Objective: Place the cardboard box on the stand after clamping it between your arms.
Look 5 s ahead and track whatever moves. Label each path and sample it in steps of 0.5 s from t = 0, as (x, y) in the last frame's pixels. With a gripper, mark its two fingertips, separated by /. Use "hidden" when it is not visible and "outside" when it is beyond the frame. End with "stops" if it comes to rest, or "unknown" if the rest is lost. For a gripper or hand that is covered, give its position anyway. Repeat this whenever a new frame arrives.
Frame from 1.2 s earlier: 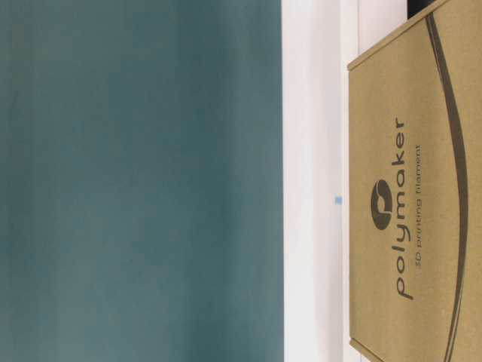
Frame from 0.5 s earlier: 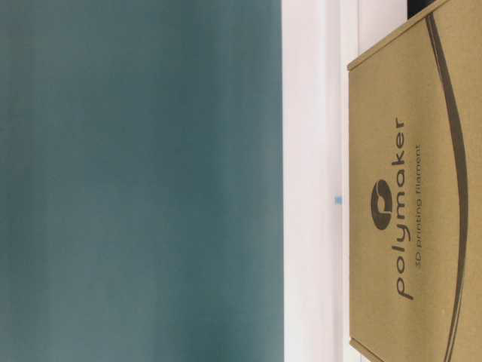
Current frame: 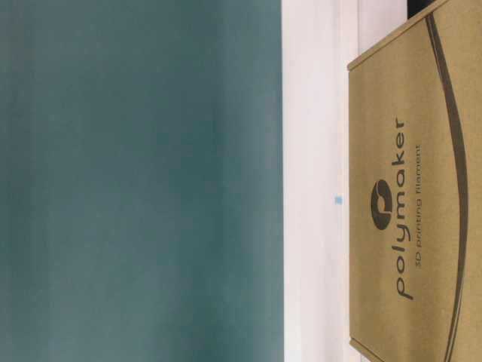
brown polymaker cardboard box: (452, 202) (452, 202) (452, 206) (439, 207) (422, 207) (273, 213) (256, 208) (268, 205) (275, 203) (279, 201) (285, 198)
left gripper: outside outside outside outside outside outside (237, 353)/(249, 360) (253, 342)/(265, 360) (261, 330)/(274, 346) (265, 318)/(280, 329) (261, 306)/(279, 321)
right gripper: outside outside (424, 33)/(447, 21) (411, 35)/(435, 22) (396, 38)/(419, 23) (232, 45)/(251, 24) (223, 57)/(243, 39) (237, 66)/(258, 48) (249, 75)/(270, 57) (260, 84)/(279, 66) (261, 87)/(283, 71)

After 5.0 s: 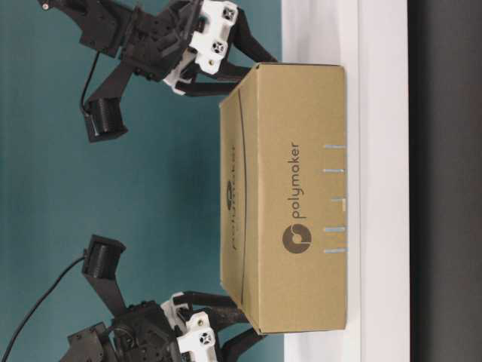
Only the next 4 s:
left gripper: (261, 306)/(279, 321) (267, 306)/(285, 319) (231, 332)/(252, 342) outside outside outside outside outside outside
right gripper: (261, 87)/(283, 71) (269, 81)/(293, 66) (243, 50)/(265, 42) (207, 29)/(226, 20) (172, 21)/(183, 11) outside outside outside outside

